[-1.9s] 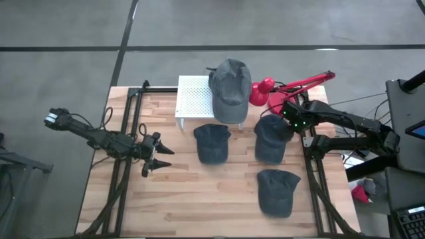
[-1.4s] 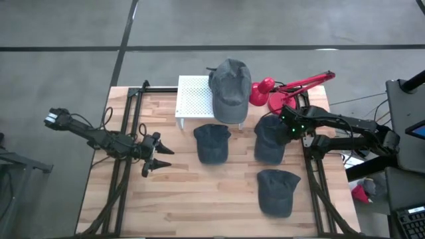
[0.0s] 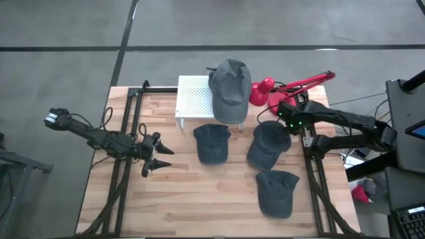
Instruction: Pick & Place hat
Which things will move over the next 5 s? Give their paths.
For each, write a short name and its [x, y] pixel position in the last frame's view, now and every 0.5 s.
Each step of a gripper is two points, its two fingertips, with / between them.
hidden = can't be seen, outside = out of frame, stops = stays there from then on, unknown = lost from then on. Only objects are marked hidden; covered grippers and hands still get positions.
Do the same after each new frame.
dark blue baseball cap: [269, 145] [269, 145] [271, 145] [273, 144] [278, 144] [273, 149] [247, 160] [222, 163] [208, 160] stops
robot's left gripper: [174, 154]/[171, 165] [174, 154]/[171, 165] [174, 154]/[171, 165] [174, 154]/[172, 164] [174, 155]/[172, 164] [174, 155]/[172, 164] [175, 150]/[171, 159] [178, 146]/[175, 158] [186, 143]/[185, 158] [193, 140]/[194, 155] [199, 140]/[200, 155]
robot's right gripper: [282, 137]/[290, 134] [282, 140]/[289, 137] [285, 143]/[289, 141] [290, 141]/[290, 141] [289, 137]/[289, 137] [285, 143]/[285, 143] [255, 159]/[255, 159] [227, 164]/[227, 163] [215, 158]/[215, 158] [213, 155]/[213, 155] [212, 155]/[212, 155]

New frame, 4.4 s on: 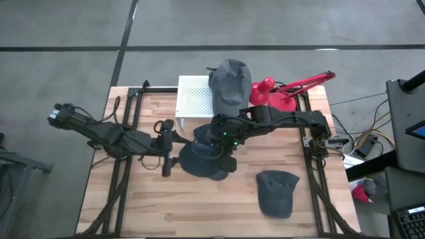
dark blue baseball cap: [205, 160] [206, 159] [207, 156] [209, 155] [209, 155] [209, 156] [210, 156] [209, 155] [206, 151] [199, 143] [190, 122]
robot's left gripper: [192, 142]/[192, 157] [197, 140]/[199, 155] [198, 142]/[200, 156] [194, 131]/[198, 140] [195, 133]/[198, 141] [196, 135]/[199, 143] [198, 135]/[200, 143] [200, 144]/[200, 144] [196, 142]/[196, 142] [188, 134]/[188, 134] [184, 110]/[184, 110]
robot's right gripper: [213, 155]/[213, 154] [212, 155]/[212, 155] [211, 155]/[211, 155] [210, 155]/[210, 155] [210, 155]/[210, 155] [210, 155]/[210, 155] [210, 155]/[210, 155] [210, 155]/[210, 155] [210, 156]/[210, 154] [212, 158]/[211, 149] [224, 151]/[221, 141]

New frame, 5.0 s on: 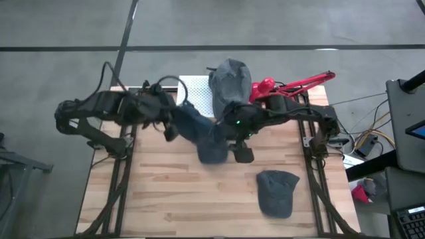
dark blue baseball cap: [190, 122] [195, 105] [194, 97] [194, 89] stops
robot's left gripper: [184, 110]/[184, 110] [188, 89]/[188, 89] [189, 73]/[189, 73] [189, 66]/[189, 66] [188, 67]/[188, 67] [184, 64]/[184, 64] [187, 69]/[187, 69] [188, 69]/[189, 70] [186, 67]/[191, 71] [183, 61]/[191, 69] [177, 66]/[185, 73]
robot's right gripper: [224, 151]/[221, 141] [236, 134]/[234, 123] [248, 131]/[245, 120] stops

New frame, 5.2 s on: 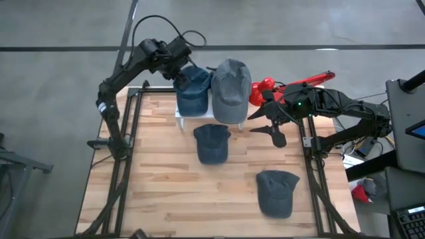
dark blue baseball cap: [212, 143] [212, 143] [212, 143] [212, 143] [213, 143] [213, 147] [211, 155] [205, 164] stops
robot's left gripper: [172, 74]/[180, 82] [184, 97]/[190, 108] [197, 126]/[200, 138] [198, 138]/[203, 149] [210, 137]/[215, 147] [208, 142]/[213, 151] [201, 161]/[206, 170] [201, 156]/[206, 166] [199, 147]/[204, 157] [196, 148]/[204, 153] [194, 151]/[203, 155]

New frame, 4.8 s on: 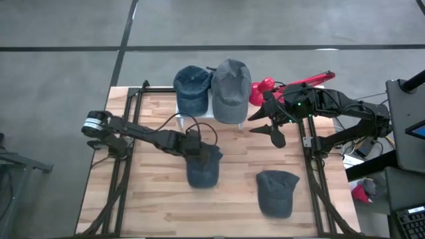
dark blue baseball cap: [204, 165] [204, 165] [203, 166] [204, 168] [204, 171] [201, 165] [190, 133] [186, 97] [191, 87] stops
robot's left gripper: [194, 148]/[203, 153] [195, 154]/[204, 158] [196, 158]/[202, 161] [201, 160]/[201, 161] [207, 163]/[207, 163] [205, 159]/[205, 159] [190, 125]/[190, 125] [176, 84]/[176, 84] [191, 76]/[191, 76] [187, 81]/[187, 81] [187, 77]/[187, 77]
robot's right gripper: [249, 132]/[248, 121] [249, 132]/[248, 121] [249, 132]/[248, 121] [249, 132]/[248, 121] [249, 132]/[248, 121] [249, 131]/[248, 121] [250, 132]/[248, 121] [266, 142]/[258, 133] [274, 139]/[266, 130] [280, 141]/[272, 132] [278, 141]/[270, 132]

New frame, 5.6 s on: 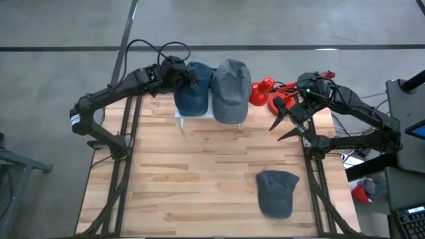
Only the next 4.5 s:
robot's left gripper: [191, 78]/[191, 78] [193, 83]/[193, 83] [191, 83]/[194, 82] [189, 80]/[195, 78] [186, 78]/[192, 77] [189, 95]/[195, 98] [184, 109]/[189, 114] [177, 118]/[181, 124] [174, 120]/[177, 126] [172, 121]/[175, 127]
robot's right gripper: [277, 140]/[269, 131] [276, 140]/[269, 131] [276, 139]/[269, 131] [276, 140]/[269, 131] [276, 140]/[269, 131] [277, 140]/[269, 131] [286, 157]/[277, 150] [278, 171]/[272, 163] [276, 176]/[274, 168] [280, 177]/[280, 170]

